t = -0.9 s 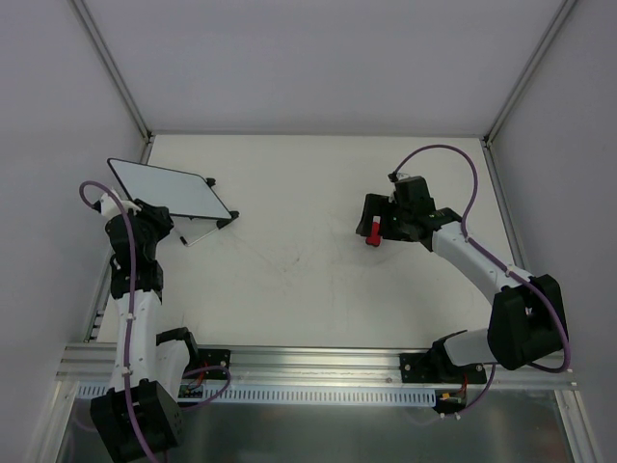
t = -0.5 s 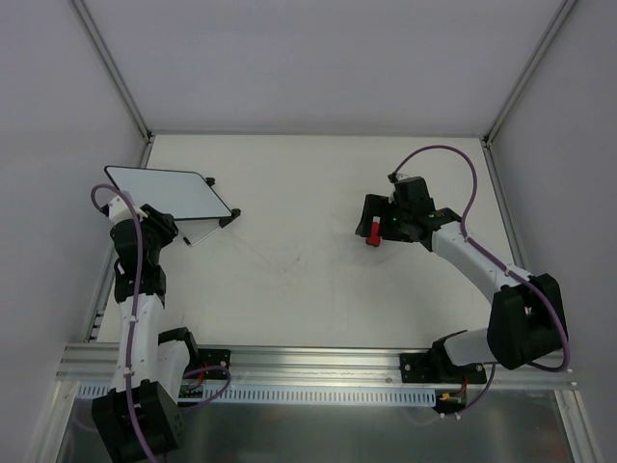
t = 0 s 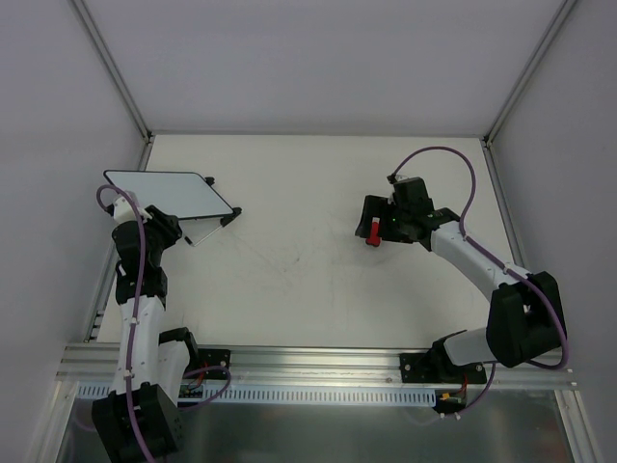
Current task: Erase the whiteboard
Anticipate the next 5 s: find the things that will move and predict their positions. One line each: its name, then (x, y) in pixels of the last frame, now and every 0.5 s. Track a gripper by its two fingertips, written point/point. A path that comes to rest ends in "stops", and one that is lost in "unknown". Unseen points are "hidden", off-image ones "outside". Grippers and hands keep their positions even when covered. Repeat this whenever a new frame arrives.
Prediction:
robot's left gripper: (165, 220)/(174, 215) (166, 222)/(181, 215) (164, 222)/(185, 211) (163, 226)/(189, 213) (164, 227)/(193, 213) (164, 228)/(193, 213) (164, 230)/(193, 215) (163, 234)/(192, 218) (165, 242)/(195, 227) (118, 205)/(160, 193) (47, 187)/(108, 179)
robot's right gripper: (357, 232)/(387, 236) (357, 232)/(386, 236) (357, 232)/(386, 236) (357, 232)/(386, 236) (357, 231)/(386, 235) (357, 231)/(386, 235) (357, 231)/(386, 235) (357, 231)/(386, 235) (373, 222)/(403, 227) (450, 155)/(497, 159) (497, 147)/(556, 151)

